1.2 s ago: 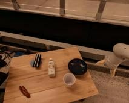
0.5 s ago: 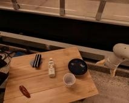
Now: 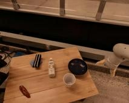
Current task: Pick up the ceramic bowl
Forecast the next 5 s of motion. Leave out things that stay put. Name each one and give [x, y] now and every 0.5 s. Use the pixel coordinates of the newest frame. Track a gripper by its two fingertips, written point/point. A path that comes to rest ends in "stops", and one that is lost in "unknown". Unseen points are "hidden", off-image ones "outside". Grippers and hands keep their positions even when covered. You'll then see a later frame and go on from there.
robot's right gripper: [97, 65]/[112, 76] [97, 65]/[112, 76] [96, 65]/[112, 75] [96, 64]/[111, 75] [94, 64]/[110, 74] [93, 63]/[108, 73] [91, 62]/[106, 72] [89, 62]/[104, 71] [88, 61]/[103, 70] [89, 62]/[104, 70] [82, 65]/[99, 72]

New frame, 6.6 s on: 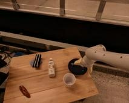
dark blue ceramic bowl: [78, 67] [78, 67] [78, 67] [78, 67] [78, 67] [77, 66] [75, 65] [75, 63] [74, 60] [74, 58] [74, 56]
robot's right gripper: [75, 64]/[90, 71] [75, 67]/[88, 73] [75, 64]/[89, 71] [77, 66]/[90, 73] [78, 68]/[90, 74] [82, 69]/[86, 72] [82, 68]/[85, 70] [81, 65]/[85, 66] [81, 61]/[85, 63] [82, 59]/[85, 60] [82, 57]/[86, 58]

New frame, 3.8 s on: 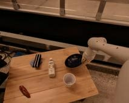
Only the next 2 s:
dark blue ceramic bowl: [74, 61] [74, 59] [74, 57] [74, 55] [74, 54]
robot's right gripper: [82, 62]/[85, 64] [82, 59]/[85, 60] [82, 57]/[85, 59] [82, 56]/[86, 57] [83, 55]/[86, 56]

